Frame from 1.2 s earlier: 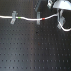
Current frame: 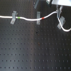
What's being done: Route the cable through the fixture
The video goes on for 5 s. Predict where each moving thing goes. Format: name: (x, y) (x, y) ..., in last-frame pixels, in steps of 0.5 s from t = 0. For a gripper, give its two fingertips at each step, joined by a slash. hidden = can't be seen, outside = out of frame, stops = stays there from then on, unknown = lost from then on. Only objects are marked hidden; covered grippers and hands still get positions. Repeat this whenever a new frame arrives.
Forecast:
white cable: (39, 19) (40, 19) (41, 19) (41, 17) (42, 16) (42, 18) (42, 17) (43, 18) (42, 18) (41, 17) (42, 17)
robot gripper: (58, 18)/(59, 18) (58, 17)/(59, 17) (59, 15)/(60, 15) (61, 13)/(62, 12) (62, 11)/(63, 10) (61, 11)/(61, 10) (61, 11)/(62, 10) (63, 10)/(64, 9) (60, 11)/(61, 10) (60, 11)/(61, 11) (63, 10)/(64, 9)

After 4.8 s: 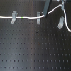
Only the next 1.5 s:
white cable: (42, 16) (42, 18) (41, 18) (40, 19)
robot gripper: (63, 10)/(64, 10) (62, 10)/(63, 9) (59, 11)/(60, 10) (57, 13)/(58, 12)

